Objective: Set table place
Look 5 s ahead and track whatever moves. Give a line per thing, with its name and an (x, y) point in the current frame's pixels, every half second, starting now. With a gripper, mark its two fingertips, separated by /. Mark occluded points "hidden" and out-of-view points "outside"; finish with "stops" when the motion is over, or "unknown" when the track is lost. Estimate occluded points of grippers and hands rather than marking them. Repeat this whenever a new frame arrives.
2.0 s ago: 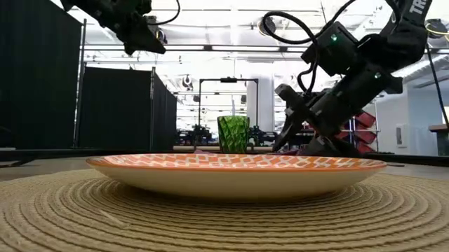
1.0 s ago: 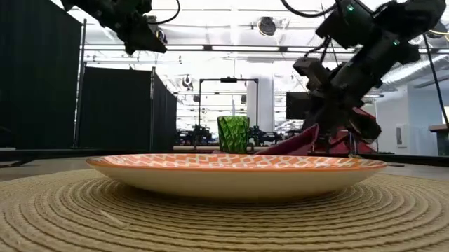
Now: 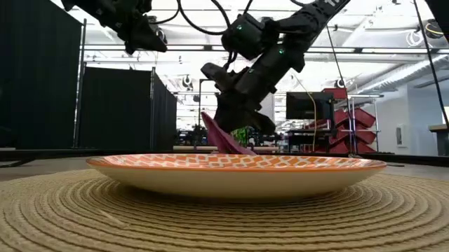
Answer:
magenta cloth napkin: (224, 142) (214, 149) (205, 155) (205, 155) (205, 155) (205, 155) (205, 155) (205, 155) (198, 154) (191, 154) (151, 153)
left gripper: (165, 52)/(168, 48) (165, 52)/(168, 48) (170, 57)/(173, 53) (196, 81)/(202, 79) (175, 110)/(196, 112) (142, 140)/(180, 148) (140, 155)/(175, 154) (154, 154)/(199, 150) (155, 154)/(183, 151) (156, 153)/(168, 153) (122, 149)/(128, 149)
right gripper: (215, 128)/(220, 132) (194, 110)/(203, 123) (193, 86)/(205, 104) (277, 39)/(286, 47) (308, 27)/(316, 33) (327, 24)/(334, 29) (335, 13)/(341, 20) stops

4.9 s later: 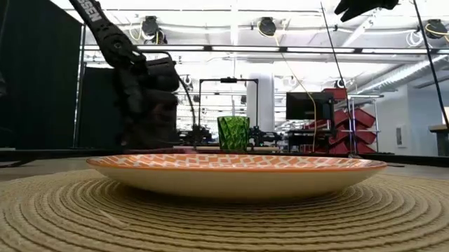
magenta cloth napkin: (161, 153) (107, 156) (53, 160) (31, 162) stops
black fork: hidden hidden hidden hidden hidden hidden hidden hidden hidden (32, 91) (34, 118)
left gripper: (133, 150)/(139, 150) (78, 145)/(84, 145) (23, 140)/(29, 141) outside outside outside outside outside outside (7, 88)/(13, 88) (5, 118)/(10, 118)
right gripper: (335, 13)/(341, 20) (336, 14)/(341, 21) (336, 14)/(342, 21) (336, 14)/(341, 21) (334, 13)/(340, 20) (334, 13)/(340, 20) (335, 13)/(340, 20) (335, 13)/(340, 20) (335, 13)/(340, 20) (335, 13)/(340, 20) (351, 21)/(354, 26)

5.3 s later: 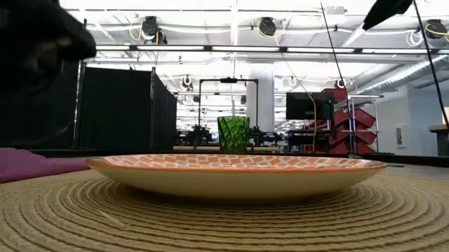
black fork: (35, 139) (29, 149) (36, 159) stops
left gripper: (3, 140)/(8, 140) (7, 143)/(16, 143) (13, 59)/(38, 59) (82, 11)/(138, 10) (199, 22)/(202, 9) (190, 30)/(191, 18) (190, 27)/(191, 15) stops
right gripper: (362, 27)/(365, 30) (374, 20)/(376, 23) (375, 21)/(377, 24) (352, 60)/(357, 69) (351, 122)/(362, 126) (374, 145)/(386, 144) (386, 153)/(398, 153) outside outside outside outside

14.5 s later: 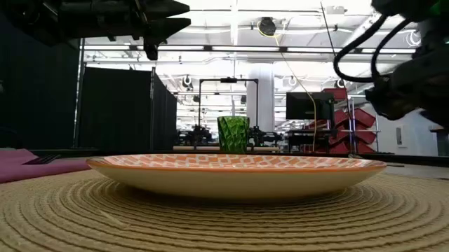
black spoon: (373, 165) (373, 165) (373, 165) (373, 165) (373, 165) (373, 165) (373, 165) (373, 165) (373, 165) (373, 165) (374, 155)
left gripper: (191, 22)/(189, 8) (187, 14)/(185, 4) (184, 7)/(180, 0) (183, 4)/(179, 0) (183, 4)/(179, 0) (183, 5)/(179, 0) (184, 9)/(181, 0) (184, 13)/(182, 0) stops
right gripper: outside outside outside outside outside outside outside (360, 137)/(373, 137) (366, 152)/(378, 153) (366, 162)/(375, 162) (367, 155)/(372, 155)

